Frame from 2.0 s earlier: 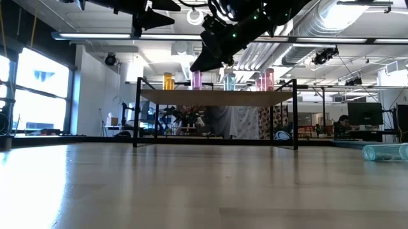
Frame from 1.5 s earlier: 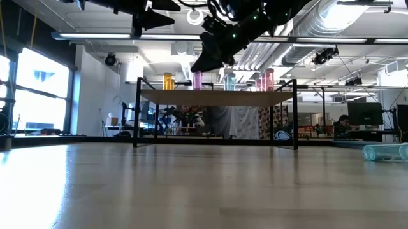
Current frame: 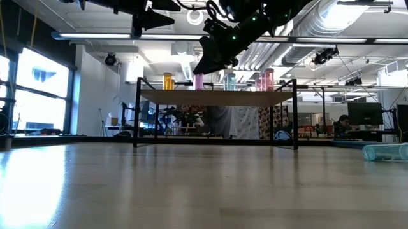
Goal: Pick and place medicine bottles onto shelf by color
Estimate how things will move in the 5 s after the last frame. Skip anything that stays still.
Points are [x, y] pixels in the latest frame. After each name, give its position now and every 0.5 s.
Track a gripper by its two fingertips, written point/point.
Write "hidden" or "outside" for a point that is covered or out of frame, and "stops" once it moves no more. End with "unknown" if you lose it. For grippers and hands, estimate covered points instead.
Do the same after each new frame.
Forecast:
robot's left gripper: [175, 22]/[182, 11] [175, 22]/[182, 12] [168, 25]/[174, 17] [167, 27]/[172, 18] [167, 30]/[171, 21] [168, 30]/[171, 20] [168, 30]/[171, 20] [167, 30]/[171, 20] [167, 30]/[171, 20] [166, 32]/[171, 21] [165, 33]/[171, 22]
robot's right gripper: [195, 72]/[199, 73] [193, 64]/[197, 65] [199, 36]/[204, 41] [229, 33]/[237, 40] [294, 52]/[306, 56] [363, 58]/[379, 63] outside outside outside outside outside

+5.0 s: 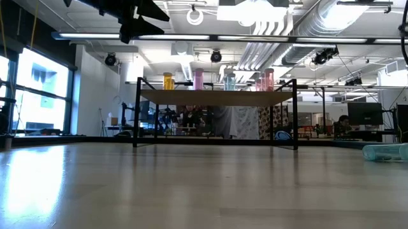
robot's left gripper: [165, 33]/[171, 22] [167, 28]/[172, 18] [169, 21]/[174, 10] [169, 21]/[174, 10] [169, 21]/[174, 10] [169, 21]/[174, 10] [170, 24]/[173, 10] [170, 3]/outside outside outside [163, 12]/outside
robot's right gripper: outside outside outside outside outside outside [385, 54]/[390, 61] outside outside outside [168, 31]/[175, 40]

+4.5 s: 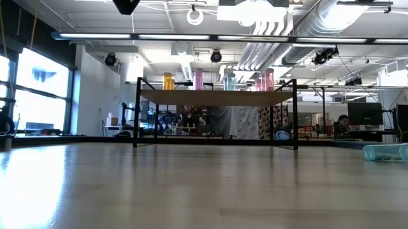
orange medicine bottle: hidden hidden hidden [196, 108] [197, 124] [198, 135] stops
robot's left gripper: outside [163, 12]/outside [161, 18]/outside [162, 18]/outside [162, 18]/outside [162, 17]/outside [162, 17]/outside [162, 17]/outside [156, 28]/[153, 13] [174, 46]/[171, 33] [195, 75]/[196, 65]
robot's right gripper: outside [169, 24]/[175, 34] [181, 94]/[187, 98] [190, 124]/[197, 125] [192, 131]/[199, 131] [195, 142]/[202, 143] [194, 143]/[205, 145] [193, 145]/[207, 149] [216, 91]/[232, 105] [232, 15]/[243, 30] outside/[257, 8]

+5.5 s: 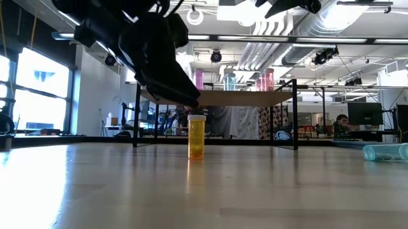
orange medicine bottle: [196, 137] [196, 137] [196, 137] [195, 126] [191, 101] [171, 62] [163, 61] [164, 69] [164, 77] stops
robot's left gripper: [204, 106]/[207, 98] [208, 126]/[212, 121] [209, 130]/[212, 127] [211, 128]/[213, 125] [203, 97]/[206, 92] [176, 59]/[180, 55] [166, 58]/[170, 55] [166, 66]/[169, 64] [166, 74]/[170, 72] [167, 75]/[170, 73] [166, 77]/[170, 75]
robot's right gripper: [258, 7]/[265, 17] [260, 9]/[267, 19] [262, 11]/[269, 21] [263, 12]/[270, 22] [264, 14]/[271, 23] [264, 14]/[271, 22] [262, 16]/[269, 24] [261, 24]/[268, 30] stops

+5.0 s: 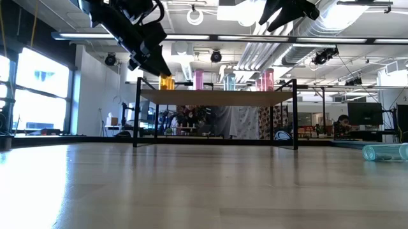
robot's left gripper: [166, 77]/[170, 75] [165, 78]/[170, 75] [164, 78]/[172, 75] [163, 63]/[171, 58] [161, 29]/[166, 18] [156, 3]/outside outside outside outside outside outside
robot's right gripper: [261, 25]/[268, 31] [261, 25]/[268, 31] [261, 25]/[268, 31] [261, 25]/[268, 31] [270, 23]/[279, 33] [316, 35]/[333, 41] [353, 50]/[379, 51] [354, 76]/[378, 74] [371, 66]/[388, 63] [389, 87]/[397, 90] outside/[397, 109]

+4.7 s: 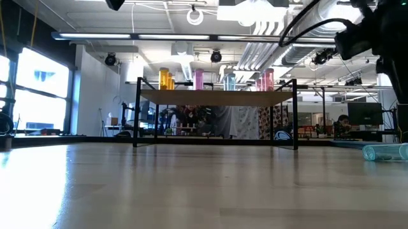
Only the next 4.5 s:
light blue medicine bottle: [387, 152] [387, 152] [387, 152] [387, 152] [388, 152] [389, 153] [372, 140] [302, 85] [230, 25] [218, 6]
robot's left gripper: outside [156, 2]/outside [162, 15]/outside [162, 15]/outside [162, 15]/outside [162, 15]/outside [162, 14]/outside [165, 10]/outside outside outside
robot's right gripper: outside outside/[392, 119] [404, 140]/[384, 140] [387, 151]/[370, 149] [396, 164]/[378, 161] [392, 163]/[382, 162] [389, 158]/[383, 159] [278, 86]/[285, 98] [215, 23]/[219, 31] [208, 1]/[209, 7]

